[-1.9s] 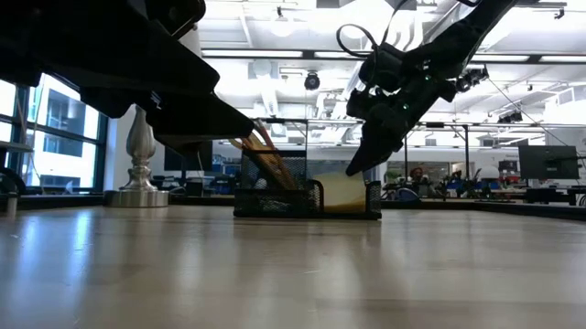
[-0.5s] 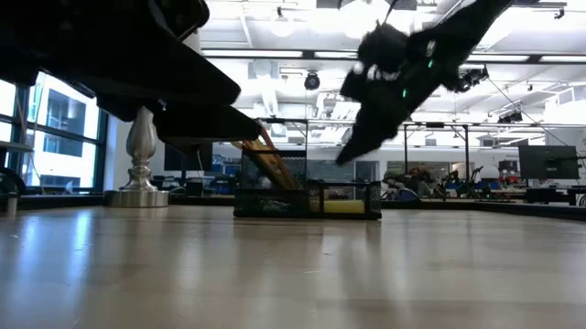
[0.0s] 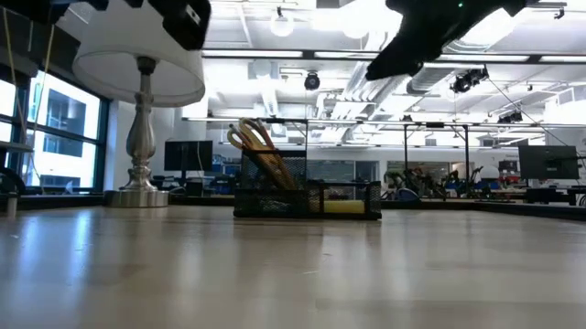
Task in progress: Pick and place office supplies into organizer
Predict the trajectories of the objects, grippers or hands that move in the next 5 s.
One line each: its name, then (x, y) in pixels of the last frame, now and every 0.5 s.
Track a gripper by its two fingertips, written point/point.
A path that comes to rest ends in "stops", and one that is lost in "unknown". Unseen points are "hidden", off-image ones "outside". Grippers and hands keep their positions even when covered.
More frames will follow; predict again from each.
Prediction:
robot's left gripper: outside outside outside (134, 13)/(134, 12) (122, 15)/(122, 15) (124, 42)/(124, 42) (133, 58)/(133, 58) (134, 59)/(134, 59) (138, 64)/(138, 64) stops
robot's right gripper: (367, 74)/(365, 80) (414, 57)/(408, 66) (451, 65)/(443, 75) (467, 59)/(457, 68) (465, 74)/(456, 83) (466, 75)/(457, 83) (463, 80)/(462, 80) stops

